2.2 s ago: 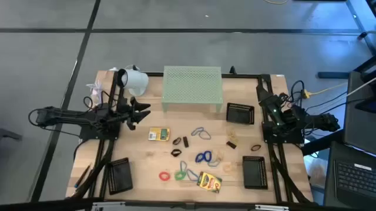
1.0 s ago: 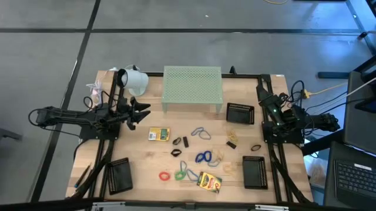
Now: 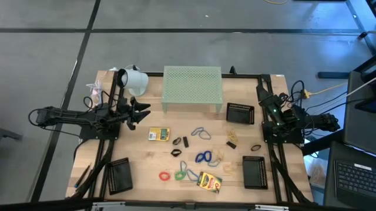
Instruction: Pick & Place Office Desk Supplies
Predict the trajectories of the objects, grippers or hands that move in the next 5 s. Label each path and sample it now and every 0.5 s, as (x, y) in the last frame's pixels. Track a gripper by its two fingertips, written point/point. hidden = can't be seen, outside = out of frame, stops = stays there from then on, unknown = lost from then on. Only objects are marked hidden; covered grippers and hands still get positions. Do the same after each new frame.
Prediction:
robot's left gripper: (151, 106)/(151, 112) (151, 106)/(151, 112) (151, 106)/(151, 112) (150, 104)/(151, 110) (144, 93)/(147, 98) (140, 89)/(145, 93) (137, 87)/(143, 91) (134, 86)/(140, 89) (134, 86)/(140, 89) (139, 88)/(144, 92) (147, 87)/(152, 92)
robot's right gripper: (258, 85)/(257, 87) (258, 85)/(257, 87) (258, 85)/(257, 87) (252, 89)/(258, 86) (252, 89)/(258, 86) (255, 87)/(263, 86) (251, 90)/(258, 86) stops

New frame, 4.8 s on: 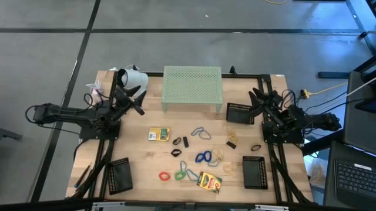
robot's left gripper: (142, 86)/(147, 91) (153, 91)/(157, 96) stops
robot's right gripper: (249, 91)/(253, 88) (242, 93)/(246, 88) (230, 124)/(231, 118) (232, 134)/(234, 128) (234, 139)/(235, 133) (235, 143)/(235, 137) (233, 142)/(233, 138) (232, 139)/(232, 139) (222, 126)/(222, 126) (225, 106)/(225, 106) (235, 91)/(235, 91)

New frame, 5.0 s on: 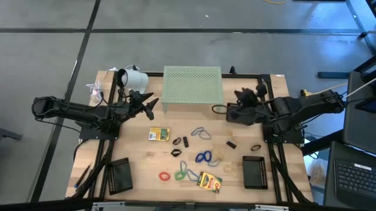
robot's right gripper: (235, 91)/(235, 91) (233, 94)/(233, 93) (239, 105)/(239, 105) (240, 110)/(241, 108) (235, 120)/(239, 116) (228, 129)/(232, 126) (228, 136)/(232, 133) (228, 136)/(231, 133) (228, 137)/(231, 134) (229, 135)/(229, 135) (222, 121)/(222, 121)

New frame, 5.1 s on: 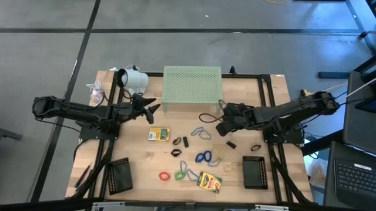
robot's right gripper: (222, 117)/(222, 117) (230, 98)/(230, 98) (234, 102)/(234, 102) (245, 107)/(245, 107) (250, 105)/(250, 105) (246, 104)/(246, 104) (243, 109)/(244, 109) (242, 111)/(244, 110) (234, 124)/(238, 122) (226, 138)/(229, 134) (227, 145)/(232, 138)

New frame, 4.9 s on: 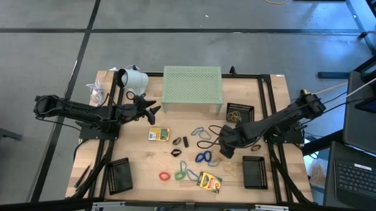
robot's left gripper: (157, 102)/(161, 106) (157, 102)/(161, 106) (157, 102)/(161, 106) (157, 102)/(161, 107) (157, 102)/(161, 107) (161, 101)/(164, 106) (164, 104)/(165, 112) (165, 108)/(165, 116) (165, 108)/(165, 117) (167, 110)/(167, 118) (168, 111)/(168, 119)
robot's right gripper: (227, 145)/(231, 138) (227, 145)/(232, 139) (228, 143)/(229, 141) (228, 141)/(228, 141) (221, 117)/(222, 117) (221, 103)/(221, 103) (209, 123)/(209, 122) (209, 113)/(209, 112) (231, 111)/(232, 111) (238, 109)/(239, 108) (236, 109)/(241, 107)

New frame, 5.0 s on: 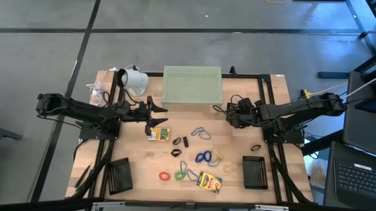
light blue rubber band: (205, 135) (205, 135) (205, 135) (205, 135) (205, 135) (205, 135) (204, 133) (200, 129) (195, 119) (193, 114) (196, 112)
robot's right gripper: (236, 109)/(241, 107) (220, 122)/(224, 118) (208, 136)/(211, 132) (205, 141)/(207, 136) (204, 140)/(205, 135) (203, 140)/(205, 136) (204, 138)/(204, 138) (201, 134)/(201, 134) (194, 120)/(194, 120) (191, 115)/(191, 115) (193, 114)/(193, 114)

